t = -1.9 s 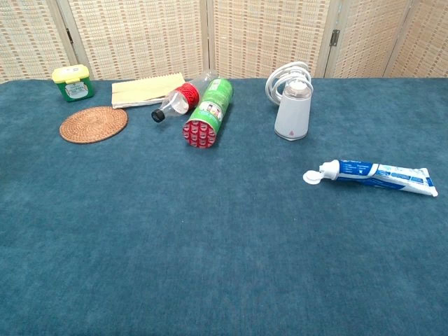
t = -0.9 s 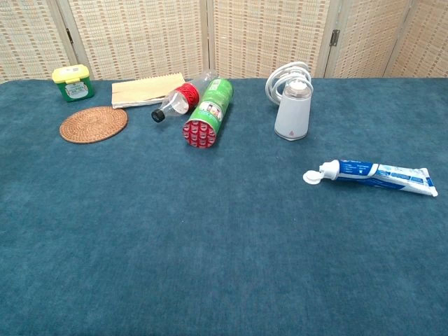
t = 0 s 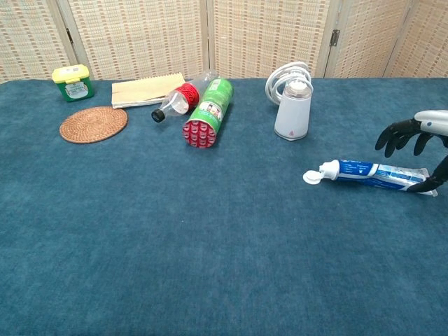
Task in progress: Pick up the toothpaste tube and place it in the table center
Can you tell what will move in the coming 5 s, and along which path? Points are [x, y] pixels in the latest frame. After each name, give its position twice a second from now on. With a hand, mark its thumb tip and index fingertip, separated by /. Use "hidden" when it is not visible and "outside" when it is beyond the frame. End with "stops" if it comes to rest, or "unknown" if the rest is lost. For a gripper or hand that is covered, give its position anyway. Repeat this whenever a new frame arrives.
blue and white toothpaste tube: [374, 176] [374, 176] [374, 175] [369, 168] [329, 146] [260, 121] [194, 107] [154, 103] [133, 97] [124, 98] [125, 109]
left robot hand: outside outside outside outside outside outside [0, 0]/[30, 0] [0, 0]/[65, 0] [0, 0]/[86, 0] [0, 0]/[100, 0] [6, 0]/[105, 0]
right robot hand: [407, 189]/[377, 148] [380, 186]/[362, 159] [371, 182]/[362, 162] [363, 173]/[358, 156] [328, 153]/[326, 132] [264, 132]/[265, 107] [200, 121]/[202, 94] [160, 116]/[165, 91] [137, 110]/[146, 86] [127, 112]/[137, 88] [127, 124]/[137, 100]

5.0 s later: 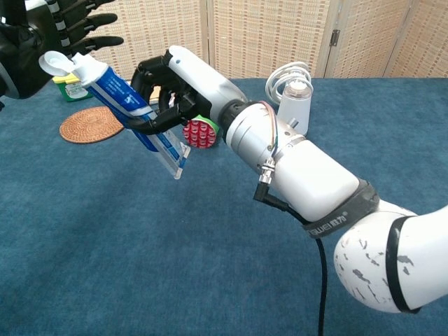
blue and white toothpaste tube: [125, 109] [127, 113] [129, 120] [136, 124] [136, 141] [127, 148] [126, 146] [128, 149] [129, 153] [138, 158] [195, 159]
left robot hand: [6, 0]/[105, 0] [13, 0]/[115, 0] [25, 0]/[132, 0] [25, 0]/[136, 0] [46, 0]/[143, 3] [74, 15]/[162, 33] [86, 34]/[171, 46] [97, 48]/[176, 57] [105, 59]/[179, 66] [89, 25]/[167, 48] [36, 7]/[119, 29]
right robot hand: [127, 124]/[137, 100] [128, 127]/[137, 104] [127, 133]/[134, 106] [137, 134]/[143, 108] [134, 149]/[142, 123] [122, 156]/[131, 129] [121, 153]/[131, 127] [124, 156]/[131, 129] [125, 158]/[132, 133] [134, 162]/[141, 139] [191, 165]/[186, 145]

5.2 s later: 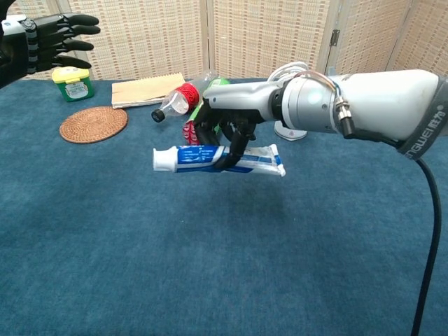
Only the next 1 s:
blue and white toothpaste tube: [218, 160] [251, 178] [249, 183]
left robot hand: [15, 0]/[99, 21] [24, 0]/[94, 33] [31, 65]/[61, 40]
right robot hand: [214, 167]/[204, 147] [258, 172]/[232, 148] [309, 144]/[271, 86]

